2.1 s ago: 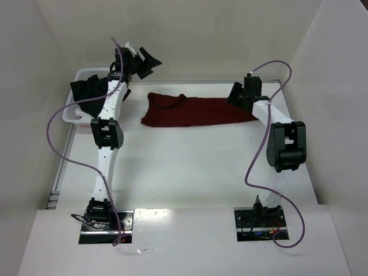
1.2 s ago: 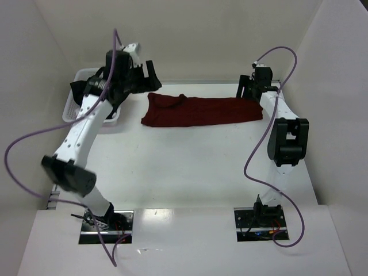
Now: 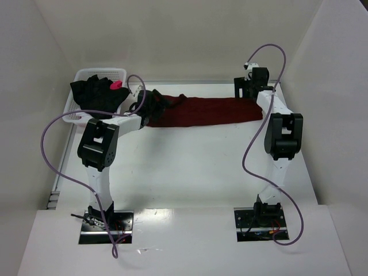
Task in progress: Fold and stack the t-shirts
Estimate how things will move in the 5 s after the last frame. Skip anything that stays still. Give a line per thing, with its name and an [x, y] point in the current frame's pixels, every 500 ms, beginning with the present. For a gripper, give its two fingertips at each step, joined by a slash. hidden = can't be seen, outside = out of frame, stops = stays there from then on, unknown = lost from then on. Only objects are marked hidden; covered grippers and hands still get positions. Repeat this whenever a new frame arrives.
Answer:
dark red t-shirt: [197, 112] [197, 112] [197, 112] [187, 126] [177, 140] [174, 148] [172, 151] [175, 152] stops
robot's left gripper: [162, 113]/[171, 102] [154, 120]/[164, 109] [154, 120]/[164, 108] [148, 122]/[158, 110] [144, 119]/[155, 107] [143, 120]/[154, 109] [149, 125]/[161, 115] [169, 119]/[182, 112] [172, 117]/[185, 112] [157, 96]/[168, 93] [170, 141]/[170, 141]
robot's right gripper: [236, 95]/[252, 93] [236, 107]/[251, 104] [231, 114]/[245, 109] [209, 124]/[222, 114] [176, 148]/[185, 136] [178, 173]/[189, 162] [171, 183]/[183, 173] [167, 186]/[179, 177] [173, 166]/[189, 159] [198, 99]/[200, 99] [181, 106]/[182, 106]

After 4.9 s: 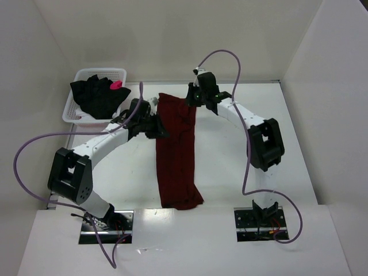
dark red t-shirt: [177, 152] [177, 152] [177, 152] [177, 151] [178, 150] [178, 150] [178, 150] [179, 145] [181, 139] [182, 136] [182, 136]
robot's left gripper: [168, 135]/[168, 135] [171, 149]/[171, 149] [170, 151]/[170, 151] [168, 155]/[168, 155] [167, 153]/[169, 152] [163, 147]/[174, 144] [169, 167]/[169, 167] [174, 164]/[174, 164] [173, 154]/[173, 154] [166, 143]/[179, 141] [155, 164]/[169, 160]
robot's right gripper: [184, 102]/[185, 102] [171, 118]/[172, 118] [183, 119]/[184, 119] [198, 115]/[199, 115] [195, 100]/[201, 100] [183, 118]/[186, 118] [180, 124]/[182, 124] [179, 115]/[180, 115] [192, 103]/[193, 103] [187, 92]/[203, 93] [195, 133]/[210, 135]

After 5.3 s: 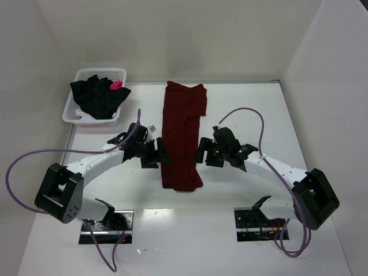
dark red t-shirt: [182, 136] [182, 136] [182, 136] [182, 136] [184, 128] [186, 117] stops
robot's left gripper: [158, 167]/[170, 162] [159, 172]/[169, 169] [160, 178]/[167, 176] [164, 182]/[164, 182] [171, 158]/[171, 158] [175, 140]/[175, 140] [173, 128]/[174, 128] [162, 120]/[172, 115] [170, 126]/[174, 124] [168, 143]/[177, 139] [171, 146]/[178, 143]
robot's right gripper: [193, 160]/[206, 163] [191, 172]/[204, 176] [182, 177]/[193, 179] [189, 181]/[190, 181] [196, 162]/[196, 162] [196, 136]/[197, 136] [193, 121]/[197, 123] [198, 108]/[210, 116] [203, 119]/[209, 123] [199, 133]/[210, 137] [199, 138]/[208, 142]

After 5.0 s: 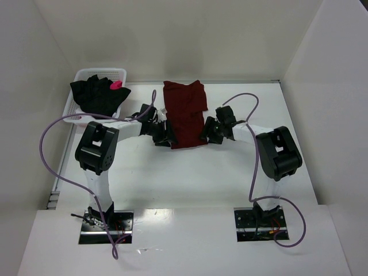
dark red t-shirt: [186, 115] [186, 118] [188, 125] [187, 129] [188, 129] [188, 129] [188, 129] [188, 129] [188, 124] stops
robot's left gripper: [171, 146]/[178, 143] [176, 146]/[176, 146] [172, 153]/[172, 153] [170, 147]/[170, 147] [175, 123]/[175, 123] [166, 110]/[177, 104] [172, 103]/[172, 103] [179, 119]/[179, 119] [177, 104]/[177, 104] [174, 109]/[177, 107] [160, 91]/[172, 86]
robot's right gripper: [199, 138]/[208, 142] [201, 141]/[201, 141] [198, 151]/[198, 151] [204, 148]/[204, 148] [206, 123]/[206, 123] [201, 108]/[210, 113] [209, 103]/[209, 103] [200, 120]/[200, 120] [194, 110]/[194, 110] [197, 111]/[197, 111] [207, 87]/[221, 94]

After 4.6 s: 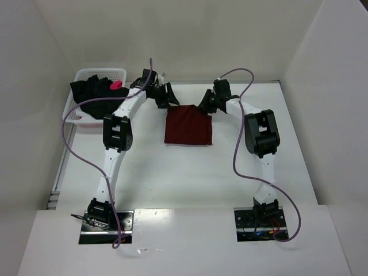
dark red t-shirt: [188, 125] [188, 125] [188, 125] [188, 125] [188, 125] [200, 118] [229, 103] [251, 98] [262, 102] [257, 104] [257, 104]
robot's left gripper: [172, 108]/[179, 104] [155, 94]/[167, 89] [151, 125]/[163, 120] [150, 123]/[162, 119] [150, 124]/[162, 119] [148, 123]/[160, 119] [149, 120]/[161, 115] [151, 119]/[162, 114] [150, 119]/[162, 114] [150, 119]/[161, 114] [148, 117]/[159, 113]
robot's right gripper: [198, 108]/[201, 109] [207, 101]/[220, 108] [206, 125]/[219, 132] [198, 123]/[212, 129] [195, 119]/[205, 123] [204, 119]/[204, 119] [251, 95]/[252, 95] [271, 103]/[272, 103] [274, 104]/[283, 107] [259, 102]/[273, 111] [260, 100]/[274, 111]

